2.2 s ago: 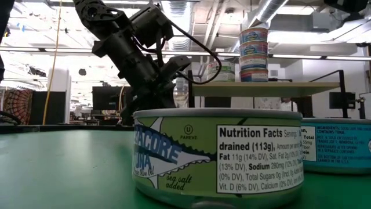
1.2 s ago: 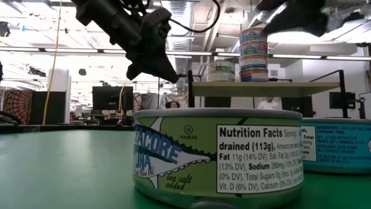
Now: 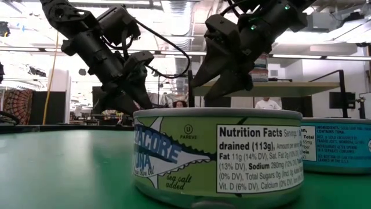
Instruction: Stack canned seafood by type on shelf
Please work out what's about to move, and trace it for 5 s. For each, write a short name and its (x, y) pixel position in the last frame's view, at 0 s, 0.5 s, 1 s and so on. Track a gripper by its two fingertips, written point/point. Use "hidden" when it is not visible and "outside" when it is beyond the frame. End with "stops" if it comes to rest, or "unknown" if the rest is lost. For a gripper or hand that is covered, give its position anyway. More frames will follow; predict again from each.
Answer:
dark blue tuna can: hidden hidden hidden hidden hidden (151, 117) (145, 120) (143, 124) (137, 128) (129, 131) (123, 134)
robot's left gripper: (144, 121)/(151, 114) (148, 119)/(154, 114) (151, 129)/(156, 125) (151, 130)/(151, 130) (141, 139)/(141, 139) (130, 124)/(130, 124) (125, 109)/(132, 103) (119, 118)/(128, 116) (135, 115)/(143, 113) (141, 126)/(144, 120) (135, 116)/(137, 109)
robot's right gripper: (193, 86)/(206, 100) (191, 85)/(204, 98) (191, 83)/(204, 97) (195, 84)/(207, 99) (197, 81)/(209, 99) (197, 81)/(209, 100) (196, 82)/(209, 101) (197, 80)/(209, 100) (196, 78)/(210, 100) (200, 70)/(213, 93) (209, 47)/(219, 73)

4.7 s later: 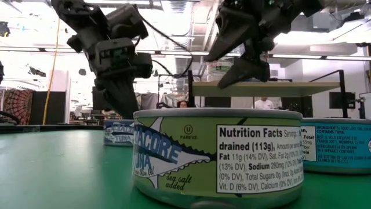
dark blue tuna can: (125, 132) (123, 134) (123, 134) (123, 134) (123, 134) (122, 120) (130, 116) (139, 117) (151, 116) (162, 106) (181, 66)
robot's left gripper: (134, 124)/(135, 116) (130, 121)/(132, 114) (135, 118)/(136, 112) (156, 102)/(158, 97) (129, 123)/(128, 120) (115, 138)/(115, 138) (107, 138)/(107, 138) (112, 97)/(113, 93) (147, 112)/(157, 105) (156, 118)/(160, 116) (183, 59)/(183, 48)
robot's right gripper: (208, 62)/(219, 86) (211, 45)/(221, 72) (225, 27)/(229, 62) (226, 22)/(230, 59) (226, 22)/(230, 59) (221, 14)/(224, 53) (222, 14)/(225, 53) (223, 23)/(227, 59) (211, 25)/(217, 59) (217, 32)/(224, 64) outside/(231, 32)

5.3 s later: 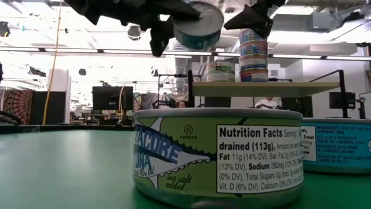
dark blue tuna can: (198, 26) (206, 3) (205, 1) (227, 9) (285, 24) (306, 50) (301, 62) (298, 66) (295, 68) (293, 70) (292, 71)
robot's left gripper: (199, 30)/(199, 17) (207, 3)/outside outside (204, 11)/outside (194, 2)/outside (199, 3)/outside outside outside stops
robot's right gripper: outside/(227, 28) outside/(218, 18) outside/(211, 2) outside/(228, 11) (284, 16)/(289, 30) (305, 43)/(315, 51) (297, 54)/(307, 60) (282, 61)/(297, 70) (286, 64)/(301, 71) (289, 62)/(298, 68) (281, 56)/(289, 63)

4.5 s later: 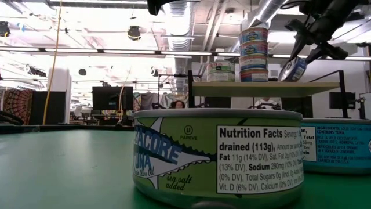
dark blue tuna can: (293, 70) (292, 71) (292, 71) (292, 69) (291, 69) (288, 71) (286, 79) stops
robot's left gripper: outside outside outside outside outside outside outside (189, 15)/outside (189, 77)/(199, 45) (163, 101)/(177, 82) (176, 132)/(191, 119)
robot's right gripper: (289, 62)/(298, 68) (281, 56)/(289, 63) (279, 65)/(295, 76) (289, 62)/(298, 68) (284, 59)/(294, 67) (281, 62)/(295, 73) (288, 62)/(304, 72) (307, 30)/(320, 45) (311, 11)/(317, 31) (283, 20)/(281, 37) (261, 16)/(259, 39)

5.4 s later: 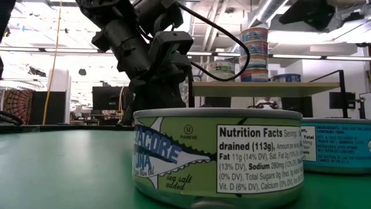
dark blue tuna can: hidden hidden (185, 118) (177, 116) (183, 117) (192, 117) (200, 114) (211, 80) (220, 49) (227, 35) (234, 26)
robot's left gripper: (177, 134)/(180, 130) (177, 134)/(177, 134) (157, 145)/(157, 145) (144, 117)/(144, 117) (162, 89)/(171, 78) (176, 119)/(194, 115) (197, 107)/(204, 105) (204, 70)/(206, 60) (201, 44)/(199, 28) (210, 33)/(208, 18) (218, 20)/(216, 5)
robot's right gripper: outside/(284, 22) outside/(298, 10) outside/(290, 36) (277, 17)/(279, 55) (262, 26)/(267, 60) (258, 14)/(263, 52) (255, 14)/(260, 51) (270, 24)/(271, 56) (254, 11)/(250, 39) (236, 4)/(232, 32) (237, 9)/(234, 26)

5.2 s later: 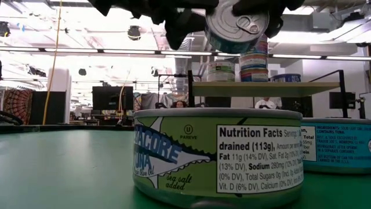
dark blue tuna can: (237, 22) (276, 27) (296, 32) (293, 44) (287, 56) (286, 59) (284, 62) (282, 66) (285, 66) stops
robot's left gripper: (217, 27)/(217, 10) (201, 44)/(210, 18) (212, 15)/outside (209, 11)/outside outside (214, 1)/outside (213, 7)/outside (213, 7)/outside (214, 8)/outside (214, 11)/outside (199, 57)/(212, 22)
robot's right gripper: (239, 10)/(236, 25) (277, 14)/(277, 27) (290, 27)/(296, 35) (289, 38)/(297, 44) (281, 49)/(289, 55) (276, 55)/(283, 61) (279, 57)/(286, 64) (279, 63)/(286, 70) (281, 60)/(292, 72) (294, 57)/(309, 68) (298, 33)/(309, 46)

